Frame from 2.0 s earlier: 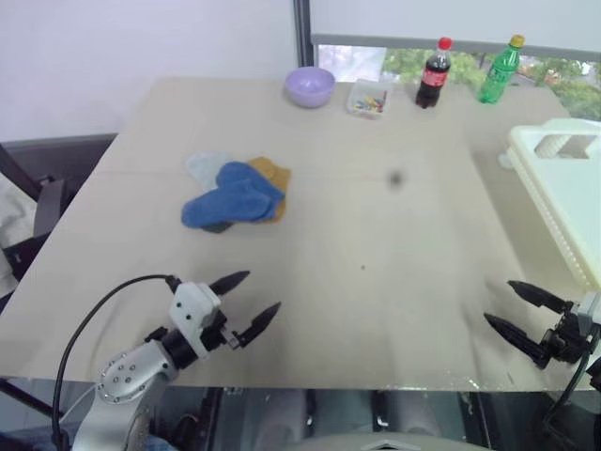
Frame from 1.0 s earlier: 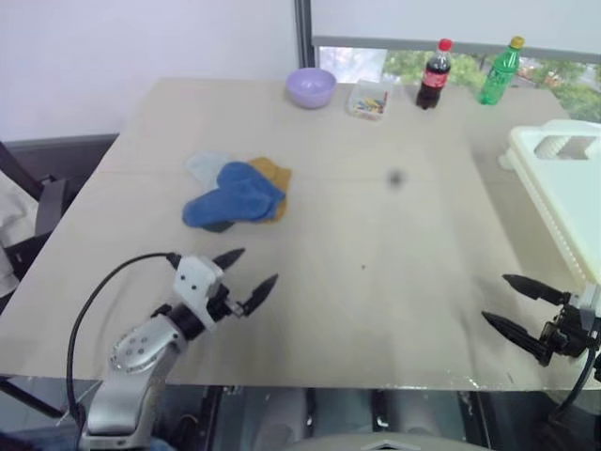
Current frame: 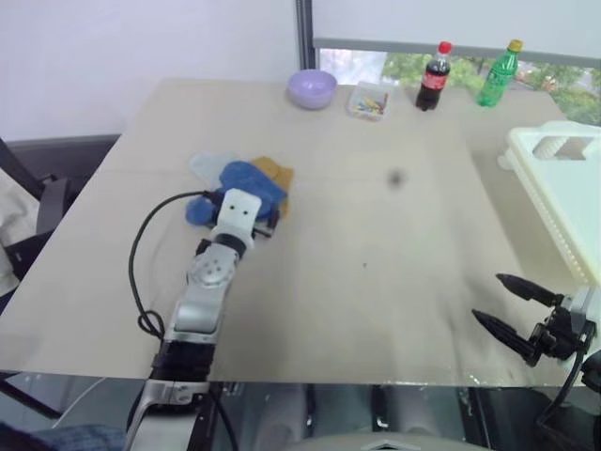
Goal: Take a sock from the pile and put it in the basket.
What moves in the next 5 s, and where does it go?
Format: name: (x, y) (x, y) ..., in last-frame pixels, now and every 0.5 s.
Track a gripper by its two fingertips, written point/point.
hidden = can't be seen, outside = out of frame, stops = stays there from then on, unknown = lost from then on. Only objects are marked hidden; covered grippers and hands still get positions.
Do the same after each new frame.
blue sock: (233, 204) (232, 205) (226, 202) (226, 199) (229, 200) (229, 201) (229, 201) (229, 201) (240, 205) (294, 220) (385, 242)
left gripper: (239, 196)/(278, 207) (235, 200)/(276, 212) (237, 202)/(259, 208) (240, 203)/(245, 204) (237, 196)/(258, 205) (239, 200)/(254, 205) (241, 203)/(249, 205) (239, 203)/(244, 204) (259, 208)/(263, 210) (328, 229)/(332, 232) (428, 260)/(435, 265)
right gripper: (496, 274)/(471, 310) (496, 274)/(471, 310) (496, 272)/(470, 309) (494, 274)/(469, 311) (494, 275)/(469, 311) (494, 275)/(468, 311) (494, 275)/(468, 310) (479, 271)/(457, 316) (459, 269)/(444, 325) (463, 269)/(451, 325) (481, 263)/(467, 317)

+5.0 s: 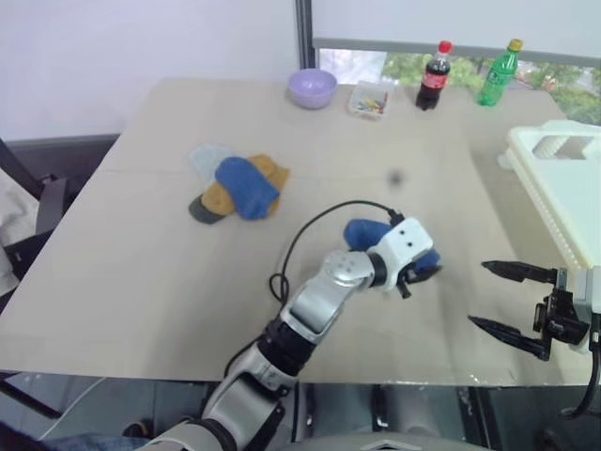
blue sock: (391, 243) (389, 245) (386, 248) (387, 268) (389, 289) (391, 305) stops
blue sock: (247, 188) (246, 187) (245, 186) (246, 186) (247, 185) (247, 185) (254, 182) (253, 183) (256, 178) (311, 203) (380, 216)
left gripper: (435, 262)/(442, 267) (397, 236)/(416, 258) (356, 215)/(373, 236) (342, 221)/(359, 243) (331, 224)/(349, 246) (303, 209)/(326, 230) (248, 206)/(278, 221) (250, 207)/(267, 216) (255, 197)/(259, 200) (331, 224)/(336, 227) (413, 232)/(419, 236)
right gripper: (482, 263)/(468, 317) (454, 261)/(445, 293) (417, 258)/(414, 265) (431, 272)/(426, 279) (456, 287)/(446, 301) (480, 282)/(465, 304) (435, 225)/(421, 256) (431, 239)/(419, 271) (430, 247)/(419, 279) (444, 243)/(430, 271) (473, 251)/(458, 272)

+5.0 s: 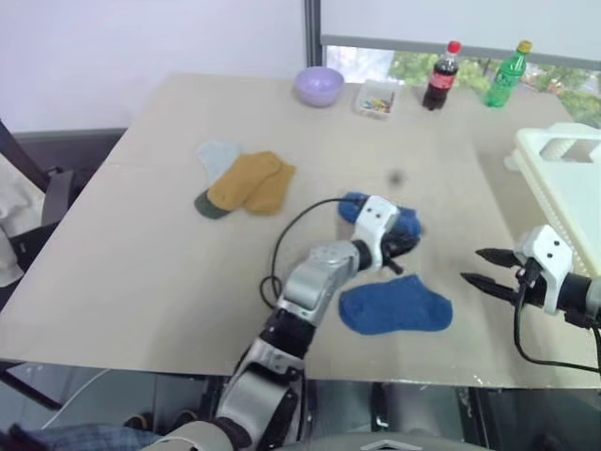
blue sock: (395, 306) (392, 304) (393, 307) (392, 305) (392, 306) (390, 305) (389, 304) (383, 297) (377, 290) (372, 253) (374, 253)
blue sock: (379, 216) (383, 220) (379, 218) (377, 221) (374, 222) (369, 243) (382, 285) (379, 284) (377, 283) (371, 241) (374, 249)
left gripper: (415, 235)/(421, 239) (378, 190)/(395, 196) (333, 191)/(348, 196) (341, 201)/(345, 203) (341, 207)/(343, 210) (326, 229)/(329, 232) (333, 278)/(335, 282) (335, 278)/(337, 281) (337, 277)/(339, 281) (332, 224)/(335, 227) (330, 242)/(332, 246)
right gripper: (475, 251)/(460, 273) (441, 247)/(424, 256) (400, 229)/(394, 234) (404, 236)/(402, 240) (399, 234)/(397, 238) (405, 253)/(404, 257) (421, 286)/(420, 289) (411, 286)/(409, 289) (401, 287)/(398, 290) (402, 250)/(399, 253) (411, 252)/(408, 256)

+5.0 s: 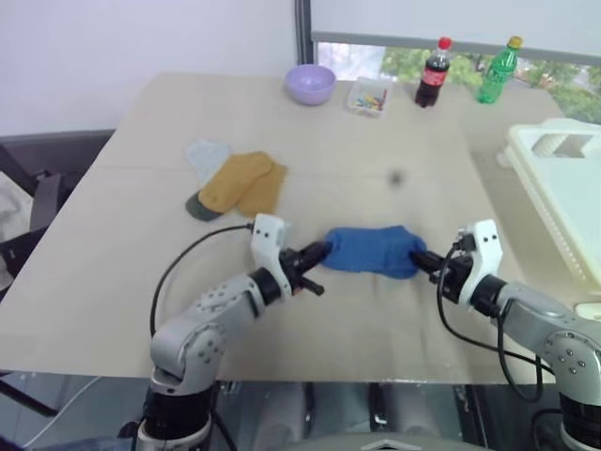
blue sock: (374, 253) (370, 252) (373, 252) (375, 253) (379, 253) (379, 252) (378, 251) (377, 251) (377, 252) (384, 252) (391, 253)
blue sock: (374, 249) (370, 250) (373, 250) (375, 251) (379, 251) (379, 249) (378, 249) (377, 249) (377, 250) (384, 250) (391, 251)
left gripper: (330, 242)/(332, 246) (324, 240)/(327, 243) (331, 237)/(334, 241) (335, 238)/(338, 242) (338, 239)/(341, 242) (339, 236)/(342, 239) (325, 228)/(337, 231) (304, 214)/(332, 216) (346, 235)/(370, 239) (376, 248)/(396, 238) (380, 243)/(391, 223)
right gripper: (411, 252)/(408, 256) (407, 259)/(405, 263) (407, 259)/(404, 263) (405, 260)/(397, 265) (420, 224)/(395, 251) (395, 229)/(381, 258) (389, 237)/(379, 264) stops

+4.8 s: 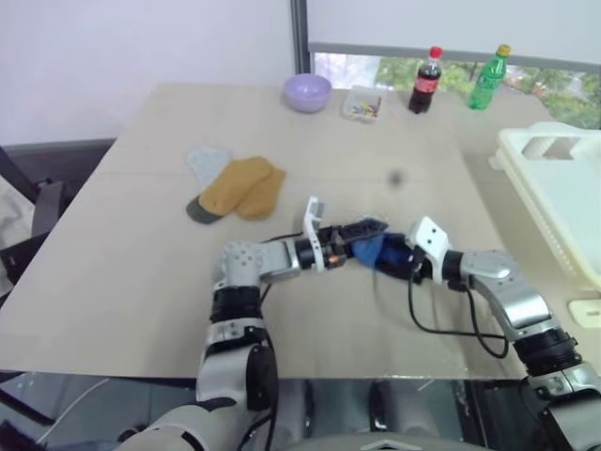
blue sock: (388, 253) (396, 253) (401, 249) (406, 246) (410, 245) (418, 246) (426, 252) (427, 257) (425, 257) (415, 253) (421, 232)
blue sock: (388, 251) (396, 251) (401, 247) (405, 244) (409, 243) (417, 244) (426, 251) (427, 255) (425, 255) (415, 251) (421, 230)
left gripper: (375, 243)/(389, 225) (389, 243)/(393, 221) (391, 239)/(396, 214) (394, 235)/(399, 207) (397, 233)/(403, 203) (402, 233)/(410, 204) (417, 241)/(428, 218) (424, 245)/(438, 225) (422, 243)/(436, 222) (414, 238)/(427, 217) (373, 225)/(393, 229)
right gripper: (387, 241)/(375, 266) (388, 241)/(376, 266) (397, 232)/(385, 263) (406, 223)/(394, 260) (416, 218)/(405, 259) (435, 217)/(422, 255) (473, 218)/(448, 248) (481, 227)/(448, 247) (447, 245)/(430, 254) (417, 253)/(412, 257) (420, 235)/(417, 239)

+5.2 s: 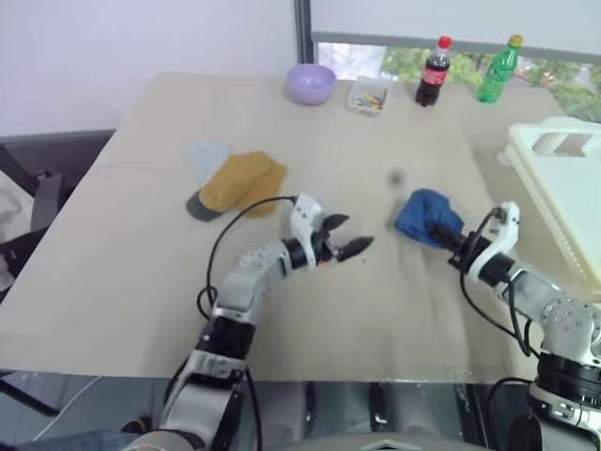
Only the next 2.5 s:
blue sock: (428, 219) (495, 184) (572, 187) (594, 209) stops
blue sock: (428, 217) (495, 183) (572, 185) (594, 207) stops
left gripper: (349, 217)/(374, 239) (377, 212)/(401, 246) (408, 201)/(428, 247) (423, 201)/(438, 251) (379, 199)/(400, 239) (306, 248)/(334, 276)
right gripper: (428, 224)/(425, 227) (493, 192)/(490, 196) (578, 190)/(575, 194) outside (588, 155)/(538, 170) (515, 247)/(483, 268)

